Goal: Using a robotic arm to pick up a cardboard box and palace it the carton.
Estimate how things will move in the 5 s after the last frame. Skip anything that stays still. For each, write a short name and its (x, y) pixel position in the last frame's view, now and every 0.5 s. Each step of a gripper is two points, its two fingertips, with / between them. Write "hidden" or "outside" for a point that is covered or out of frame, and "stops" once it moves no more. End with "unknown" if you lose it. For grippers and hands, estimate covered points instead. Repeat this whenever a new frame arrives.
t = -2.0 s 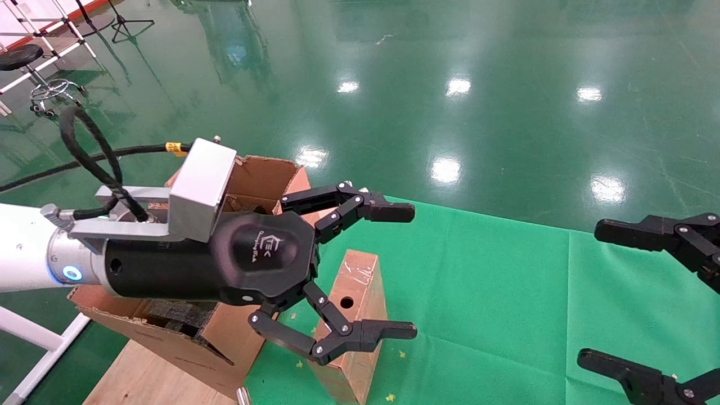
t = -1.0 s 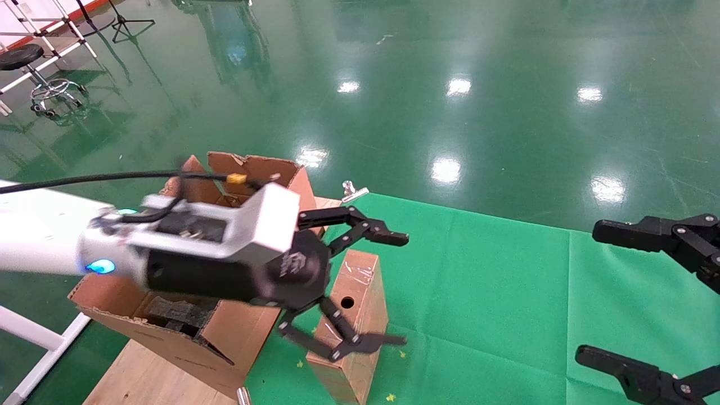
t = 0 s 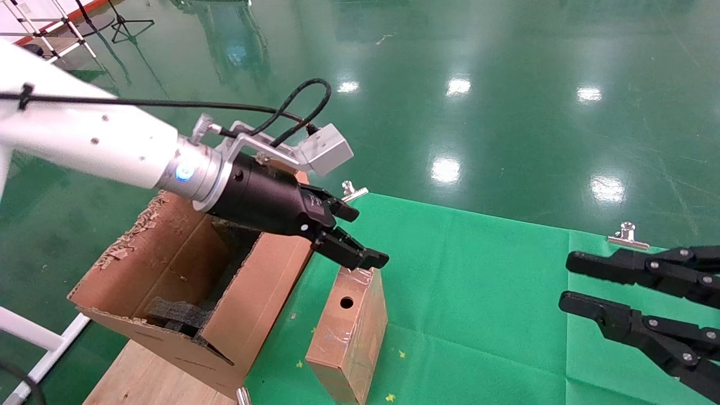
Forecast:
small brown cardboard box: (348, 326) (348, 326) (348, 326) (346, 327) (345, 327) (343, 327) (343, 310) (306, 215) (209, 149) (156, 213) (162, 226)
robot's left gripper: (383, 263)/(366, 221) (369, 274)/(344, 240) (373, 307)/(349, 270) (365, 334)/(344, 292) (355, 333)/(337, 289) (357, 332)/(340, 292) (355, 309)/(343, 283) (315, 177)/(307, 164) (195, 132)/(187, 122) (157, 187)/(149, 180) (168, 191)/(159, 186)
robot's right gripper: (676, 344)/(681, 293) (672, 322)/(673, 310) (672, 319)/(673, 313) (672, 319)/(673, 313) (672, 319)/(673, 312) (673, 330)/(676, 303) (684, 362)/(691, 282) (703, 390)/(710, 270) (709, 398)/(716, 267) stops

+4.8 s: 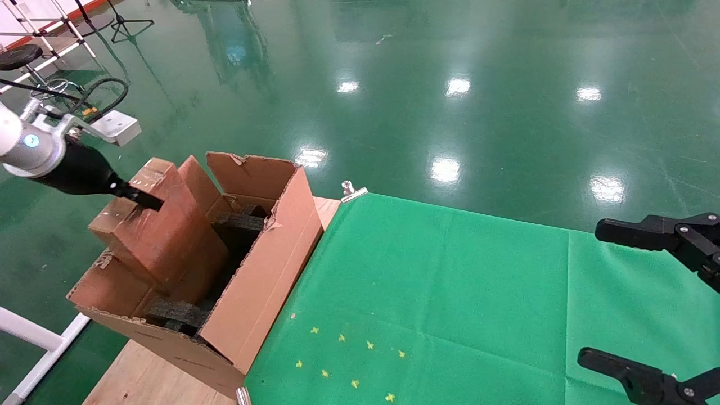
small brown cardboard box: (160, 228) (167, 222) (168, 235) (169, 248) (173, 257) (179, 264) (181, 263) (190, 269) (212, 289) stops
robot's left gripper: (161, 192)/(152, 187) (170, 195)/(161, 189) (170, 222)/(163, 217) (166, 242)/(160, 238) (172, 245)/(167, 241) (177, 254)/(171, 249) (178, 254)/(170, 247) (183, 254)/(165, 241) (203, 219)/(178, 203) (209, 205)/(183, 188) (261, 205)/(239, 184)

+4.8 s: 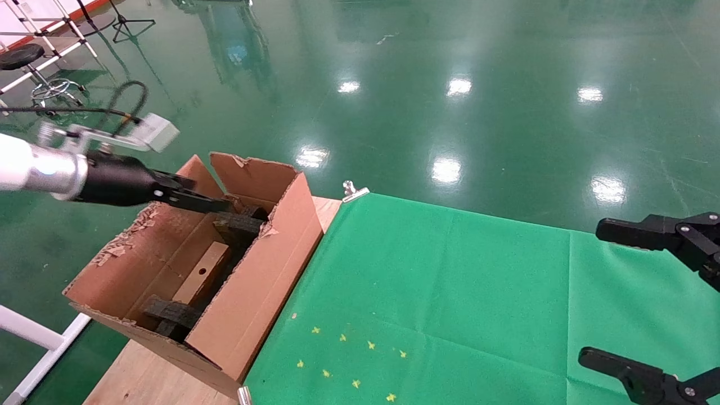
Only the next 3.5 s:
robot's left gripper: (234, 205)/(210, 186) (300, 208)/(281, 183) (354, 222)/(339, 184) (394, 259)/(386, 196) (411, 327)/(412, 225) (410, 326)/(411, 225) (410, 321)/(410, 223) (410, 320)/(410, 222)

